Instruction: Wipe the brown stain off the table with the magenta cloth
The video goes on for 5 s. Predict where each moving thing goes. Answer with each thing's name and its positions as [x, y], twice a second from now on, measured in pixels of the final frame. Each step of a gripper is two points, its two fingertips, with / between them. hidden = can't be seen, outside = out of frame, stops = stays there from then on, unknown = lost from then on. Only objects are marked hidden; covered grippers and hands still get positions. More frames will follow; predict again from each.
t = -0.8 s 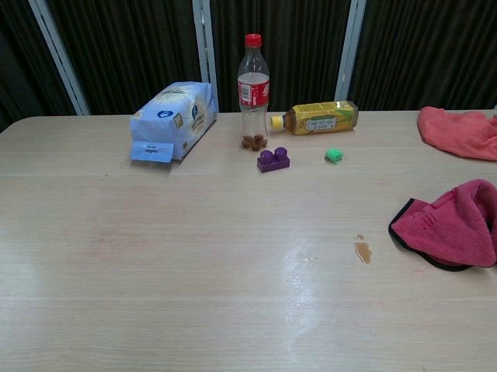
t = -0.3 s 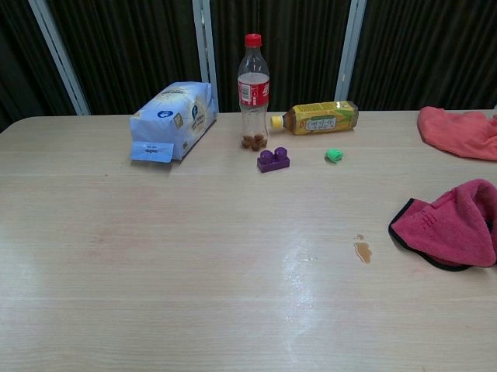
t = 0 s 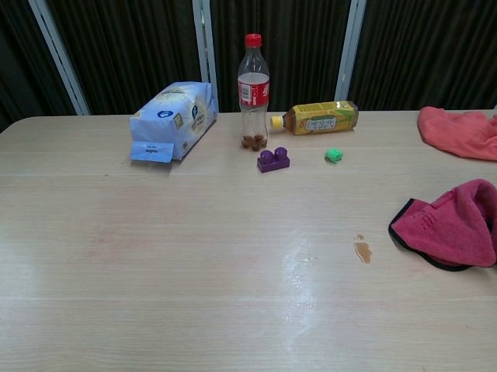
magenta cloth with black trim: [454, 226] [454, 226] [454, 226] [452, 228] [441, 235] [397, 255] [354, 274] [410, 249] [449, 230] [403, 245] [450, 184]
robot gripper with orange fingertips: outside [456, 181]/[495, 267] [450, 173]/[483, 259] [446, 197]/[472, 254] [428, 208]/[447, 248] [373, 224]/[388, 259] [329, 236]/[345, 274] [403, 204]/[416, 238] [439, 188]/[451, 220] [381, 201]/[393, 236] [452, 134]/[462, 167]

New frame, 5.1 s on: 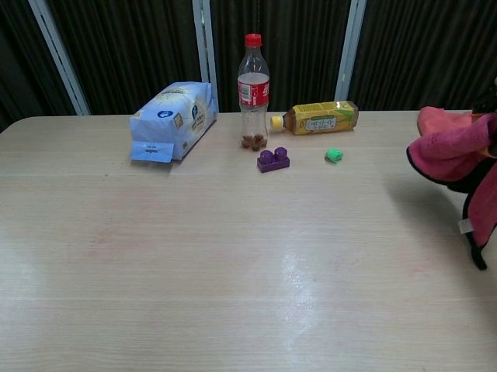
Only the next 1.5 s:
magenta cloth with black trim: [464, 169] [444, 206] stops
robot gripper with orange fingertips: [471, 118]/[481, 150] [455, 102]/[478, 180] outside outside

